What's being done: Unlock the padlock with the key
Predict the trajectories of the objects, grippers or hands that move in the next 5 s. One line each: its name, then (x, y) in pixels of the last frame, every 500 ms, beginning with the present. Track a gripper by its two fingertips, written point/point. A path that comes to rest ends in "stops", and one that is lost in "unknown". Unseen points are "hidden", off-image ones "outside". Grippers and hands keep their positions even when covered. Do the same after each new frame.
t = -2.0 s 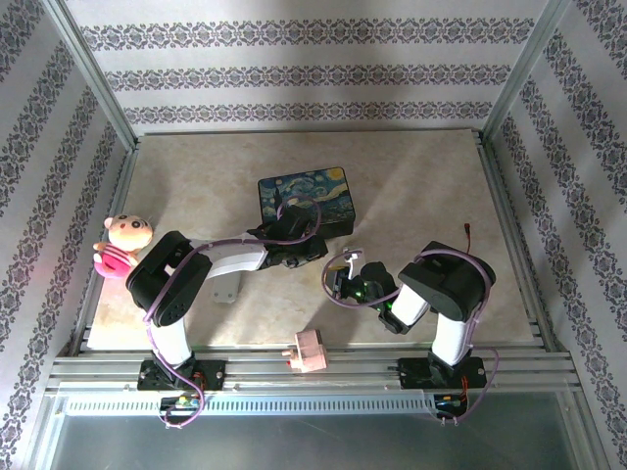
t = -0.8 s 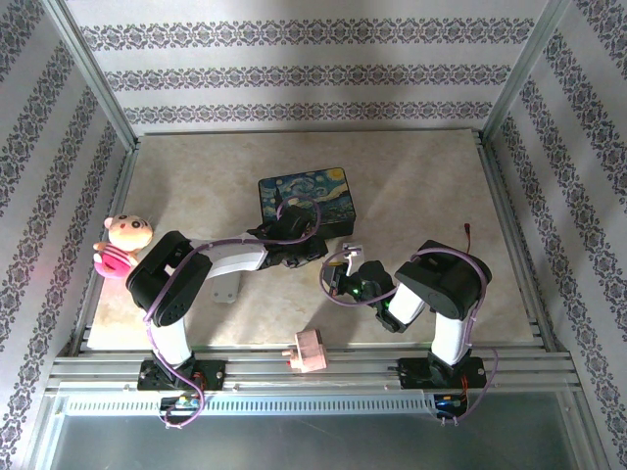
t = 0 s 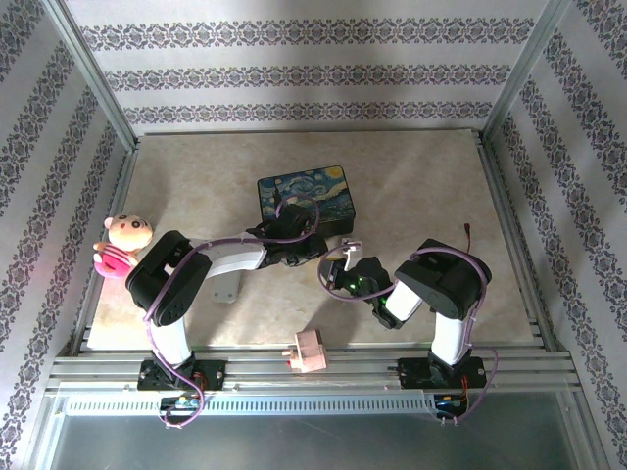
robot's right gripper: (321, 260)/(321, 260) (322, 259)/(322, 259) (319, 256)/(323, 256) (328, 263)/(333, 263) (325, 260)/(328, 260) (321, 262)/(325, 262) (322, 257)/(324, 257) stops

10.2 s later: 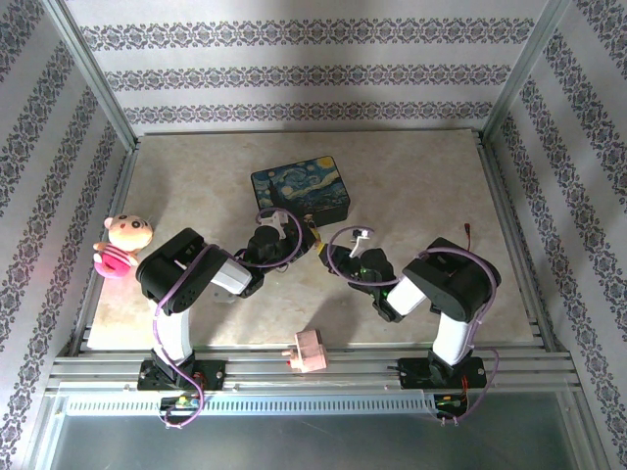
robot's right gripper: (321, 245)/(324, 246) (329, 242)/(334, 243) (338, 248)/(344, 246) (326, 254)/(331, 250) (317, 255)/(325, 247) (319, 252)/(326, 245) (318, 251)/(325, 244) (315, 246)/(321, 240) stops

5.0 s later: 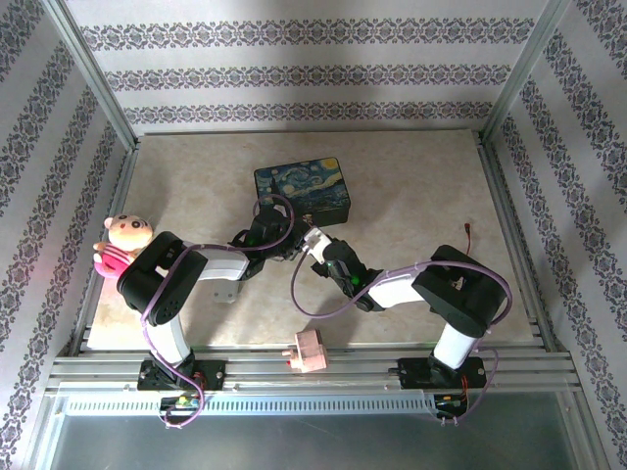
robot's left gripper: (313, 235)/(314, 234) (312, 234)/(313, 232) (313, 233)/(314, 232) (315, 233)/(316, 232) (319, 235)/(320, 234) (320, 237)/(321, 235) (319, 237)/(320, 236) (317, 240)/(318, 238) (317, 240)/(318, 239) (313, 240)/(315, 237) (306, 253)/(315, 240)
robot's right gripper: (317, 242)/(321, 239) (318, 240)/(319, 239) (319, 240)/(319, 240) (319, 242)/(319, 242) (323, 244)/(323, 244) (325, 239)/(330, 240) (337, 231)/(345, 234) (332, 241)/(339, 244) (322, 240)/(328, 244) (317, 238)/(320, 240) (318, 241)/(321, 243)

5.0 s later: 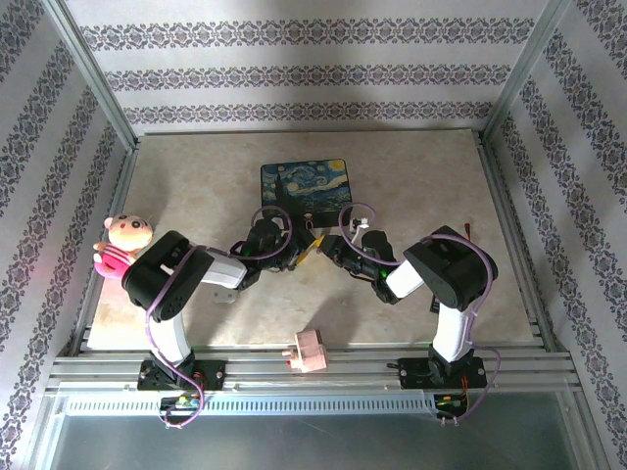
robot's left gripper: (306, 253)/(315, 240) (276, 216)/(301, 201) (238, 200)/(268, 191) (246, 206)/(273, 200) (248, 210)/(276, 202) (250, 212)/(278, 204) stops
robot's right gripper: (318, 241)/(321, 243) (322, 233)/(326, 234) (318, 230)/(322, 231) (317, 229)/(322, 231) (321, 218)/(326, 219) (319, 226)/(324, 227) (316, 228)/(321, 230) (315, 230)/(319, 231) (316, 236)/(322, 237) (315, 237)/(321, 239) (311, 230)/(315, 231)

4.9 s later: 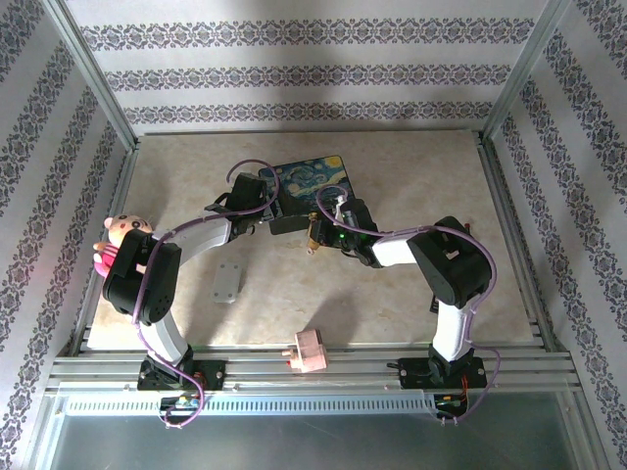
brass padlock: (312, 240) (312, 239) (312, 238) (312, 237) (313, 236) (314, 236) (318, 234) (319, 231) (321, 228) (324, 225) (326, 223)
small key: (310, 252) (308, 250) (307, 249) (306, 248) (306, 247) (308, 246) (312, 245) (312, 240) (313, 236) (315, 233) (318, 231)
robot's left gripper: (248, 215)/(278, 204) (249, 215)/(278, 205) (249, 215)/(278, 204) (248, 215)/(278, 205) (248, 215)/(278, 205) (250, 216)/(279, 206) (252, 216)/(281, 206) (252, 217)/(282, 207) (257, 212)/(289, 205) stops
robot's right gripper: (311, 230)/(316, 231) (311, 226)/(314, 227) (313, 224)/(313, 224) (317, 225)/(317, 225) (318, 224)/(318, 224) (321, 224)/(321, 224) (326, 223)/(326, 223) (329, 221)/(329, 221) (332, 219)/(332, 219) (334, 217)/(334, 217) (337, 215)/(337, 215)

